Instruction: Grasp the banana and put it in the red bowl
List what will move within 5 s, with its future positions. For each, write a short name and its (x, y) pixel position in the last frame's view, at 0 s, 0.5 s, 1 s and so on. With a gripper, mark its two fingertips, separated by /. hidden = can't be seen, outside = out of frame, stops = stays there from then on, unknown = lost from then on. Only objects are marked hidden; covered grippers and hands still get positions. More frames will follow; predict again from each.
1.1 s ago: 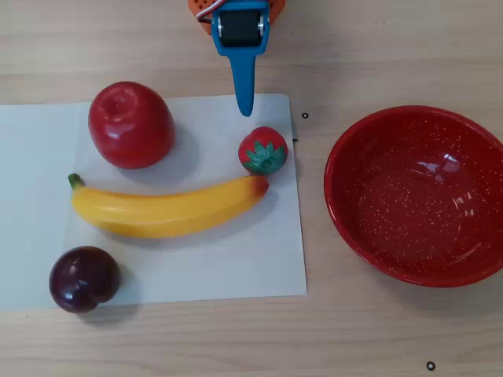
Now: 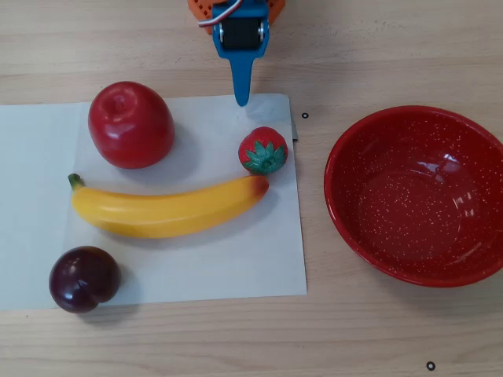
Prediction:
yellow banana: (169, 210) (169, 210) (169, 210) (169, 210) (169, 210) (169, 210) (169, 210) (169, 207) (171, 195) (158, 183) (178, 157)
blue robot gripper: (242, 104)/(242, 97) (224, 73)/(225, 67) (200, 82)/(201, 75) (182, 145)/(187, 115) (169, 211)/(176, 156) (168, 242)/(174, 177) (175, 259)/(178, 185) (173, 245)/(176, 185) (173, 232)/(176, 185) (153, 228)/(161, 180) (179, 205)/(185, 156)

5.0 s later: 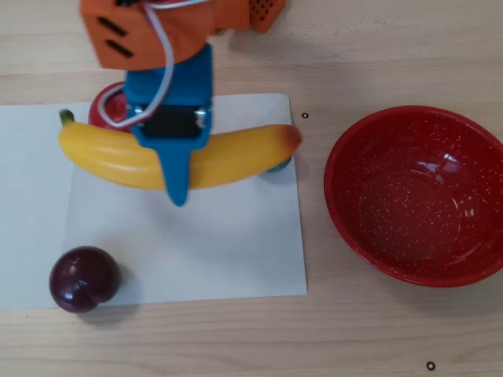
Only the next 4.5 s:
yellow banana: (178, 157) (301, 138) (407, 132) (441, 156) (442, 188) (441, 178) stops
blue robot gripper: (179, 205)/(185, 156) (331, 176)/(314, 133) (454, 161)/(413, 121) (484, 169)/(436, 131) (474, 176)/(430, 144) (412, 114)/(398, 106) (306, 61)/(303, 57) (250, 51)/(250, 46) (238, 91)/(238, 84) (241, 111)/(241, 102)

